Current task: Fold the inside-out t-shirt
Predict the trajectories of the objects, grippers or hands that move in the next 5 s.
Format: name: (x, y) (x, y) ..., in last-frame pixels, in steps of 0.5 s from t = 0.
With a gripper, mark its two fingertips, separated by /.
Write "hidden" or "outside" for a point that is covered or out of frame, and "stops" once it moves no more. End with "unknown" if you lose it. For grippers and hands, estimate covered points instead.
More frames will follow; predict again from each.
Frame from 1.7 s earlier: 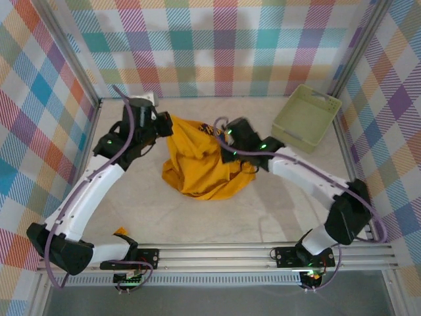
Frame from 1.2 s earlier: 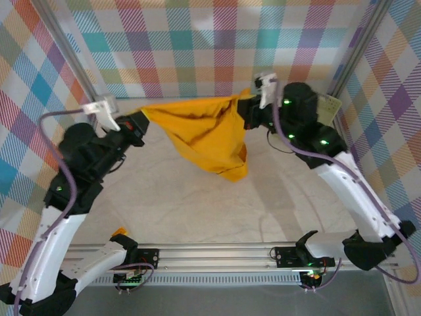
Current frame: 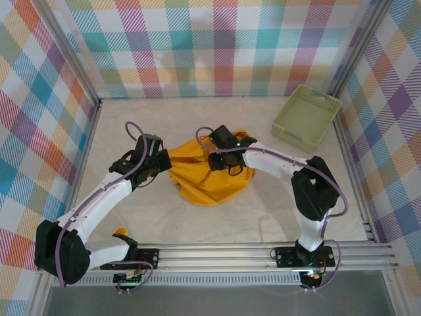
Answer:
robot's left gripper: (164, 159)/(164, 159) (167, 161)/(167, 161) (164, 160)/(164, 160) (162, 159)/(181, 158) (190, 174)/(205, 175) (199, 172)/(213, 174) (203, 170)/(203, 170) (204, 171)/(211, 172) (209, 171)/(217, 173) (211, 167)/(211, 167) (205, 169)/(205, 169)
robot's right gripper: (214, 164)/(223, 161) (215, 155)/(225, 154) (223, 161)/(224, 161) (222, 171)/(222, 171) (217, 165)/(217, 165) (216, 166)/(216, 166) (219, 167)/(220, 167) (219, 168)/(219, 168) (217, 168)/(218, 168) (223, 167)/(223, 167) (229, 162)/(237, 160)

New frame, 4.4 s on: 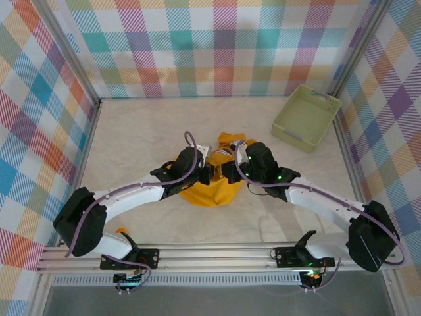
robot's left gripper: (213, 168)/(213, 169) (204, 168)/(204, 168) (208, 171)/(208, 171) (209, 170)/(209, 170) (210, 171)/(210, 171) (203, 174)/(216, 178) (203, 185)/(209, 187) (199, 180)/(213, 184) (206, 171)/(209, 172) (208, 173)/(213, 175) (206, 173)/(215, 176)
robot's right gripper: (220, 167)/(221, 167) (229, 161)/(233, 160) (224, 170)/(233, 166) (219, 179)/(227, 177) (216, 171)/(221, 170) (217, 164)/(218, 164) (231, 160)/(232, 160) (226, 166)/(226, 166) (223, 169)/(223, 169) (223, 167)/(223, 167) (217, 171)/(217, 171)

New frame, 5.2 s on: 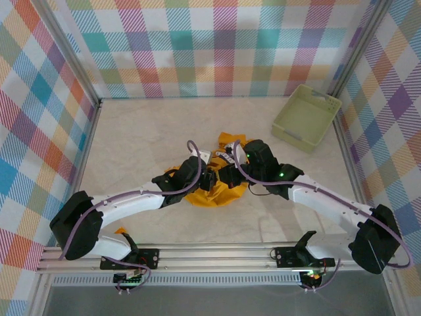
robot's left gripper: (207, 170)/(214, 172) (211, 174)/(211, 174) (211, 175)/(211, 175) (210, 172)/(210, 172) (210, 170)/(210, 170) (207, 169)/(208, 169) (192, 166)/(200, 168) (193, 172)/(208, 178) (195, 170)/(217, 178) (196, 167)/(203, 169) (202, 172)/(202, 172)
robot's right gripper: (217, 174)/(217, 174) (228, 164)/(229, 164) (230, 166)/(240, 162) (218, 186)/(224, 180) (215, 175)/(221, 171) (219, 167)/(220, 167) (216, 176)/(217, 176) (218, 175)/(218, 175) (217, 177)/(217, 177) (223, 174)/(223, 174) (229, 164)/(234, 162)

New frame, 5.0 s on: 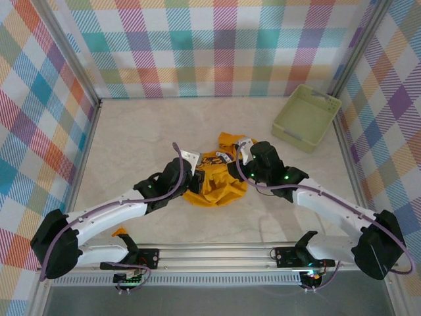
robot's left gripper: (202, 172)/(202, 172) (205, 171)/(205, 171) (208, 173)/(208, 173) (209, 172)/(209, 172) (207, 172)/(207, 172) (208, 172)/(208, 172) (208, 172)/(208, 172) (208, 172)/(208, 172) (207, 172)/(207, 172) (200, 168)/(206, 169) (192, 170)/(210, 175)
robot's right gripper: (228, 164)/(234, 162) (213, 187)/(220, 181) (221, 173)/(229, 171) (221, 172)/(231, 170) (231, 170)/(243, 169) (225, 173)/(238, 171) (227, 171)/(242, 170) (236, 176)/(245, 175) (241, 181)/(243, 181) (244, 176)/(245, 176) (234, 172)/(234, 171)

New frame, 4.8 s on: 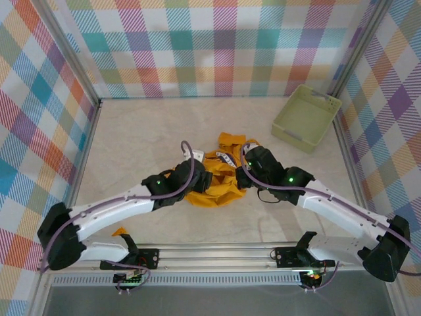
robot's left gripper: (191, 169)/(207, 173) (202, 180)/(215, 182) (206, 173)/(218, 173) (208, 172)/(217, 171) (212, 170)/(214, 169) (212, 167)/(212, 167) (213, 166)/(213, 166) stops
robot's right gripper: (238, 172)/(238, 172) (231, 171)/(232, 171) (230, 170)/(231, 170) (229, 171)/(229, 171) (229, 171)/(229, 171) (240, 163)/(241, 163) (238, 163)/(244, 161) (216, 184)/(222, 180) (212, 177)/(216, 174) (214, 173)/(221, 168) (213, 173)/(217, 171)

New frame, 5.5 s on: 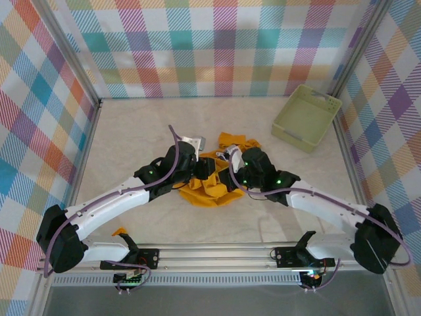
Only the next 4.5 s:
orange t-shirt: (214, 171) (215, 171) (217, 170) (220, 169) (174, 122) (192, 171) (194, 173) (196, 174) (199, 176) (205, 178)
robot's left gripper: (209, 162)/(213, 162) (190, 162)/(206, 161) (167, 172)/(190, 169) (180, 166)/(181, 166) (138, 90)/(139, 89) (215, 182)/(226, 183) (165, 163)/(187, 157) (168, 176)/(181, 171) (169, 170)/(169, 170) (169, 177)/(175, 175)
robot's right gripper: (218, 174)/(218, 173) (243, 167)/(243, 167) (272, 174)/(273, 174) (265, 166)/(265, 166) (250, 107)/(250, 107) (274, 152)/(275, 152) (240, 155)/(253, 155) (210, 183)/(218, 181) (228, 164)/(228, 164) (234, 166)/(237, 165)

